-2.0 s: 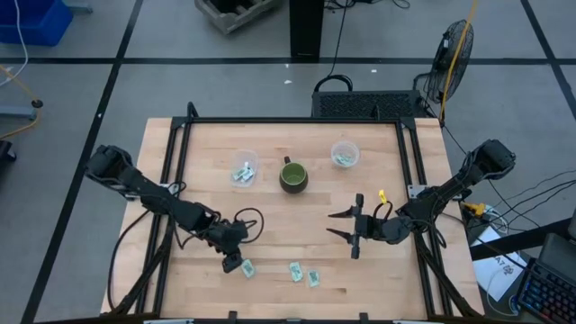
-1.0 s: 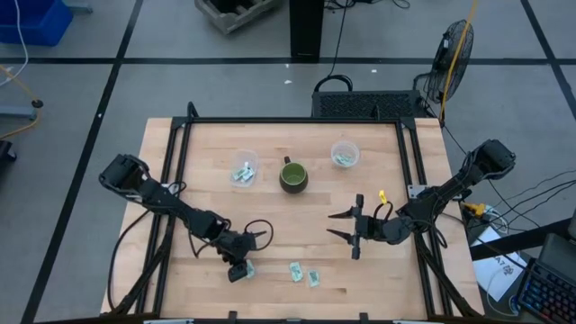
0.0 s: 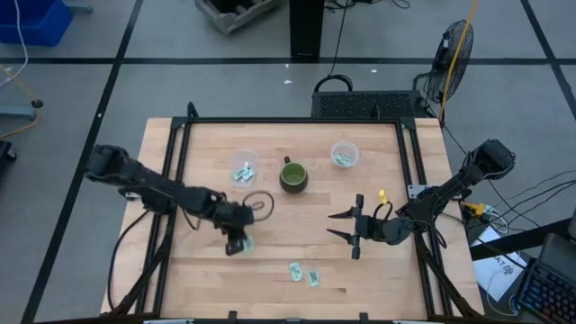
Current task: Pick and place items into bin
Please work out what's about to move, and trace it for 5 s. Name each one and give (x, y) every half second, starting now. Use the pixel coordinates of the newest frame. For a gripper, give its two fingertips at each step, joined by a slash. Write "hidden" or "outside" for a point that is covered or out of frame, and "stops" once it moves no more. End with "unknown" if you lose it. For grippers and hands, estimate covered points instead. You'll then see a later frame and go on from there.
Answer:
small teal packet: (248, 243) (248, 177) (246, 169) (243, 167) stops
robot's left gripper: (247, 239)/(247, 239) (243, 176)/(243, 176) (238, 171)/(239, 172) (236, 163)/(239, 165) (264, 177)/(267, 183) (272, 212)/(271, 221) stops
robot's right gripper: (327, 229)/(328, 217) (327, 229)/(328, 217) (327, 229)/(328, 217) (328, 231)/(329, 219) (321, 259)/(319, 247) (317, 274)/(315, 263) (315, 277)/(313, 266) (315, 276)/(313, 266) (315, 274)/(314, 264) (313, 273)/(312, 268) (311, 268)/(311, 268)

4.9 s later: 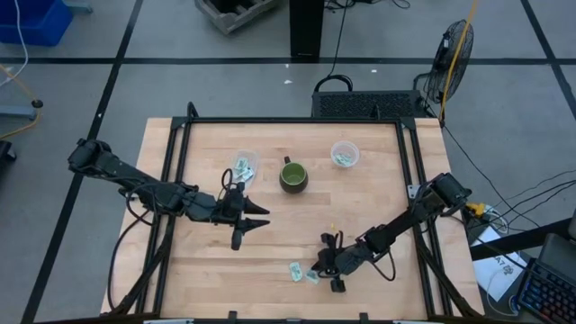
small teal packet: (312, 276) (313, 250) (330, 194) hidden hidden (343, 157) stops
robot's left gripper: (270, 213)/(270, 221) (270, 213)/(270, 222) (270, 213)/(270, 222) (273, 217)/(273, 226) (274, 217)/(274, 226) (277, 224)/(277, 232) (284, 245)/(285, 254) (293, 265)/(294, 276) (293, 261)/(296, 273) (292, 269)/(294, 278) (294, 259)/(296, 266)
robot's right gripper: (311, 269)/(311, 269) (314, 247)/(314, 247) (334, 192)/(334, 192) (348, 154)/(348, 154) (345, 151)/(347, 149) (328, 166)/(334, 158) (324, 206)/(328, 195) (330, 216)/(334, 205) stops

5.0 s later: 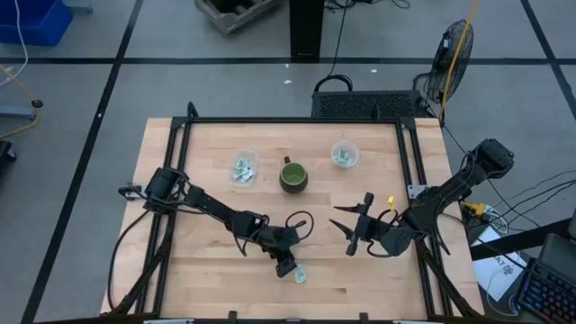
small teal packet: (300, 274) (300, 276) (300, 279) (301, 282) (301, 282) (301, 283) (301, 283) (302, 281) (301, 264) (278, 227) (255, 191)
robot's left gripper: (294, 259)/(296, 266) (296, 266)/(298, 272) (293, 273)/(294, 280) (298, 273)/(296, 280) (301, 276)/(297, 284) (302, 275)/(295, 288) (301, 273)/(296, 282) (301, 272)/(297, 281) (299, 264)/(299, 265) (277, 234)/(277, 234) (250, 190)/(251, 191)

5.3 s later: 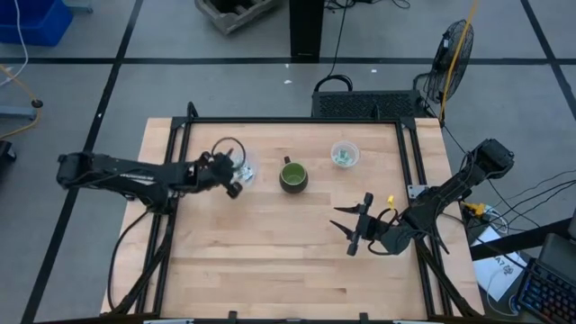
robot's left gripper: (236, 169)/(236, 170) (239, 164)/(244, 168) (255, 201)/(255, 211) (235, 214)/(232, 223) (224, 207)/(220, 217) (223, 205)/(220, 213) (224, 203)/(223, 207) stops
robot's right gripper: (330, 220)/(334, 209) (330, 218)/(334, 208) (342, 225)/(343, 214) (359, 221)/(358, 210) (371, 213)/(369, 202) (373, 220)/(370, 209) (373, 222)/(369, 211) (375, 231)/(370, 221) (370, 217)/(367, 206) stops

